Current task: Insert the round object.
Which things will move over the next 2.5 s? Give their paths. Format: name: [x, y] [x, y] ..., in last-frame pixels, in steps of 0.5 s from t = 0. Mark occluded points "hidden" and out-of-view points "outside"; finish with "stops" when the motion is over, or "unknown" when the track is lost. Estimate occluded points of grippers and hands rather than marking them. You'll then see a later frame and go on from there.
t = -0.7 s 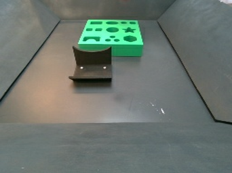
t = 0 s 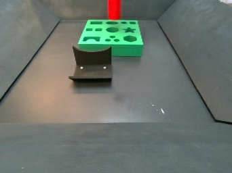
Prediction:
red cylinder peg: [115, 3] [113, 7] [112, 11] [111, 14] [112, 16] [113, 18]

